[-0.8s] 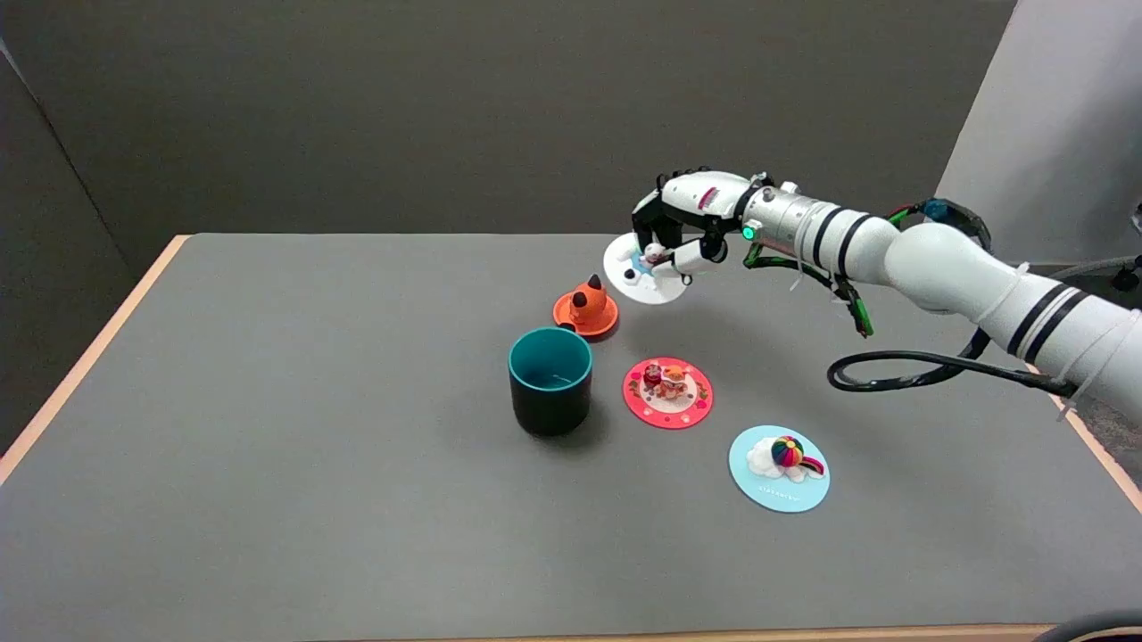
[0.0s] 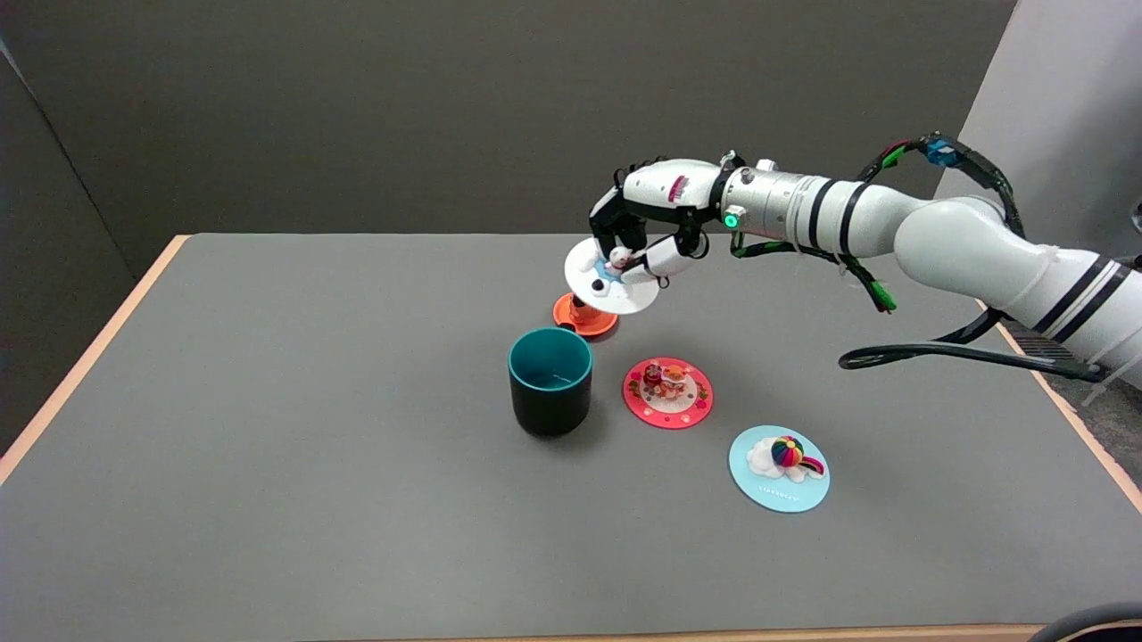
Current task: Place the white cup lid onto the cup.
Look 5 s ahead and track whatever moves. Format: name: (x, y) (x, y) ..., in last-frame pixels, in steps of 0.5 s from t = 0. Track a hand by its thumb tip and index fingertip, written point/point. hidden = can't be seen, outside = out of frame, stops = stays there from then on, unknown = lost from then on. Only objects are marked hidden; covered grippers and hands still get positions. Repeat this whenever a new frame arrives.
white cup lid with figurine: (612, 275) (590, 294) (572, 320) (556, 344) (546, 348) (542, 351) (547, 351) stops
white robot hand: (623, 266)/(607, 255) (600, 284)/(586, 276) (583, 309)/(567, 300) (566, 332)/(550, 322) (555, 336)/(539, 328) (550, 339)/(534, 332) (554, 339)/(538, 332) stops

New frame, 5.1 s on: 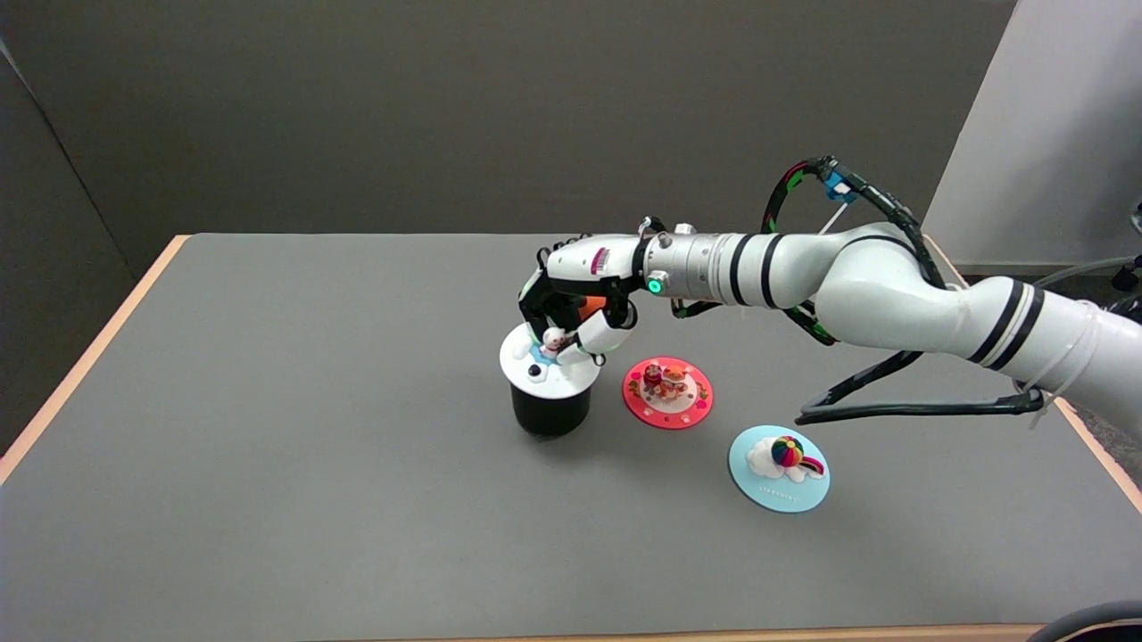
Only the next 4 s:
white robot hand: (557, 346)/(541, 341) (553, 346)/(537, 342) (551, 344)/(534, 346) (549, 344)/(531, 345) (545, 346)/(522, 333) (553, 315)/(519, 280) (609, 248)/(585, 202) (706, 212)/(694, 167) (776, 207)/(773, 167)

